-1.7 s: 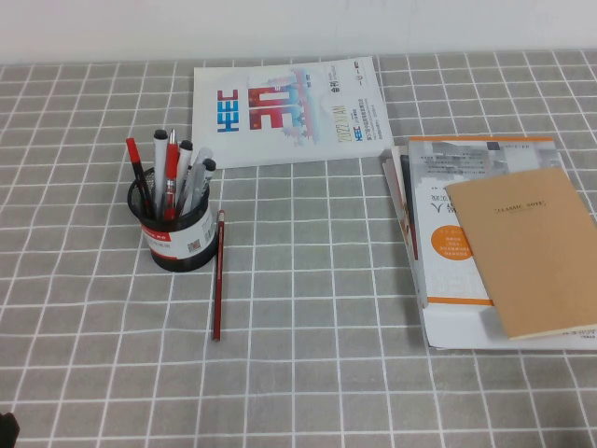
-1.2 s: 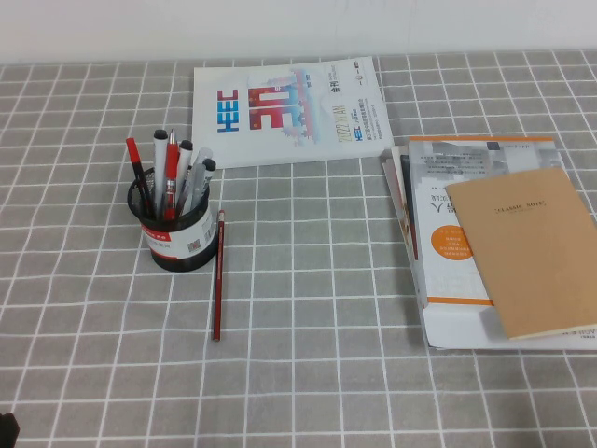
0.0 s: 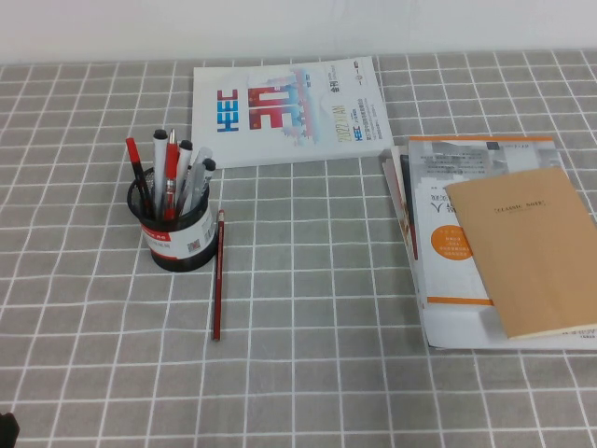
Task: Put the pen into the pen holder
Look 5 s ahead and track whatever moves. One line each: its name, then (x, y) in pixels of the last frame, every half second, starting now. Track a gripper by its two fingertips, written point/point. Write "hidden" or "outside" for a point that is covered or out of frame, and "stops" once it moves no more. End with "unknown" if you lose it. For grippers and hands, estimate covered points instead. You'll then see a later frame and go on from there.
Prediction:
black mesh pen holder: (174, 223) (174, 223) (174, 223) (172, 222) (169, 220) (166, 219) stops
robot's right gripper: outside (416, 273)/(416, 273) (237, 277)/(275, 268) (205, 299)/(240, 286) (211, 315)/(238, 306) (227, 311)/(228, 311) (329, 333)/(331, 333) (241, 317)/(274, 305) (180, 305)/(209, 294) (203, 291)/(231, 281) (222, 296)/(228, 294)

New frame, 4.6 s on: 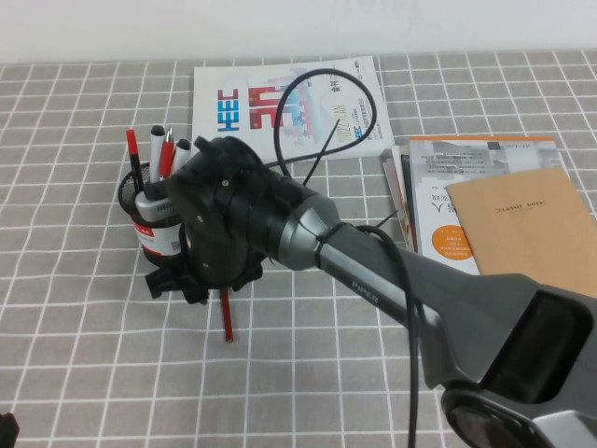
red pencil: (222, 281) (228, 279) (230, 278) (231, 277) (232, 277) (234, 278) (265, 286) (312, 232) (218, 136) (145, 103) (117, 111)
robot's right gripper: (207, 293)/(232, 284) (225, 293)/(227, 292) (331, 300)/(331, 300) (276, 295)/(311, 281) (219, 305)/(245, 293) (238, 307)/(242, 305) (273, 308)/(274, 308) (333, 265)/(334, 264) (236, 208)/(237, 207) (137, 148)/(139, 147) (135, 162)/(137, 162)

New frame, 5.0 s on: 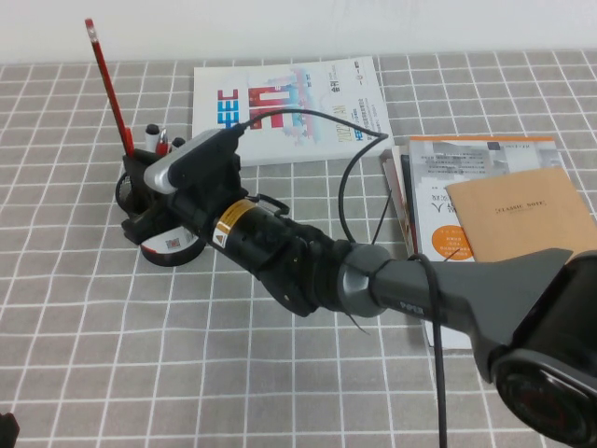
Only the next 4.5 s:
red pencil: (117, 110) (124, 119) (131, 157) stops
robot's right gripper: (134, 161)/(135, 160) (143, 170)/(145, 169) (133, 170)/(151, 160) (139, 116)/(139, 115) (381, 221)/(381, 221) (587, 338)/(587, 338) outside outside outside outside

